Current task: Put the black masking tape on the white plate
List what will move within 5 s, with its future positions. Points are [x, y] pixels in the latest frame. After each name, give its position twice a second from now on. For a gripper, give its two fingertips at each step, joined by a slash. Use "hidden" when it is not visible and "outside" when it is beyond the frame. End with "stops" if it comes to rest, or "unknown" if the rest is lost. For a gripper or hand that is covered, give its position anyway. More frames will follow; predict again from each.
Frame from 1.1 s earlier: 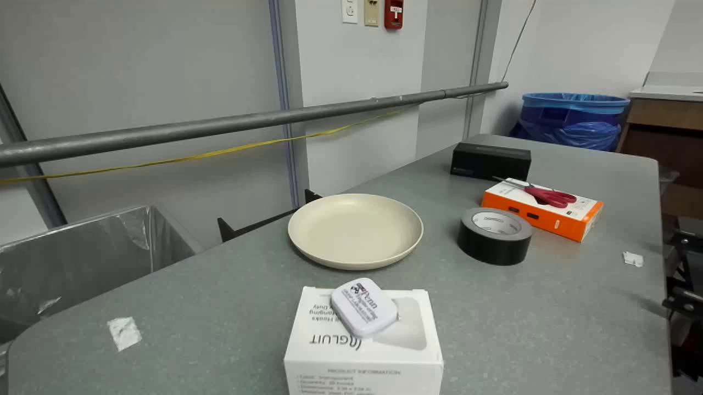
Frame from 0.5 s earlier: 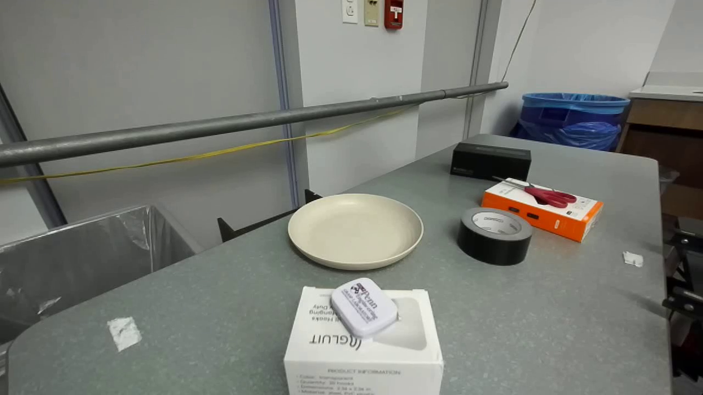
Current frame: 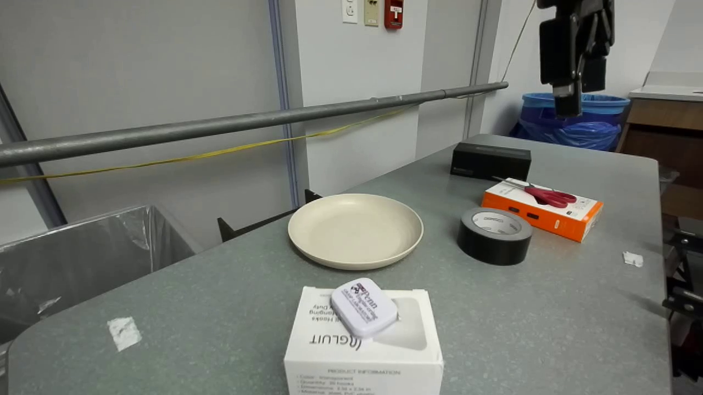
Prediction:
black tape roll: [494, 236] [494, 236] [494, 236] [494, 236] [494, 236] [494, 236] [494, 236] [497, 232] [500, 228] [497, 198] [487, 177]
gripper: [592, 87]/[567, 112] [590, 86]/[565, 110] [538, 139]/[506, 158] [516, 192]/[482, 209] [517, 199]/[483, 217] [511, 211]/[478, 229] [498, 222]/[465, 240] [487, 240]/[464, 254] [479, 248]/[469, 254] [476, 206]/[466, 210] [467, 186]/[457, 189]

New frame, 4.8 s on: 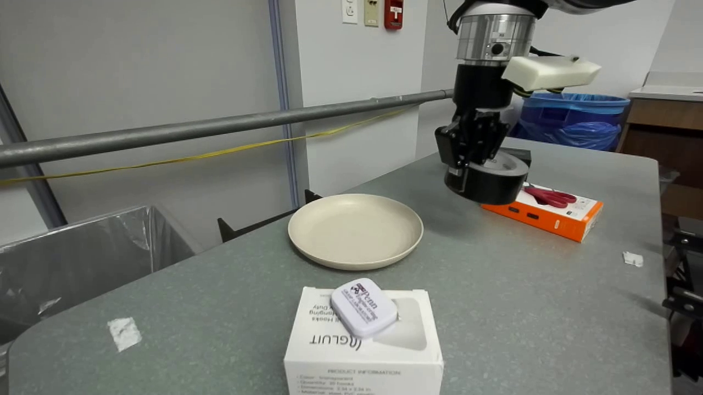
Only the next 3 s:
black tape roll: [490, 178] [482, 177] [405, 165] [368, 192] [359, 204] [353, 214] [346, 224]
gripper: [466, 185]/[456, 188] [460, 185]/[450, 187] [383, 169]/[371, 170] [348, 197]/[336, 198] [338, 219]/[326, 221] [333, 222]/[319, 224] [341, 212]/[303, 216]

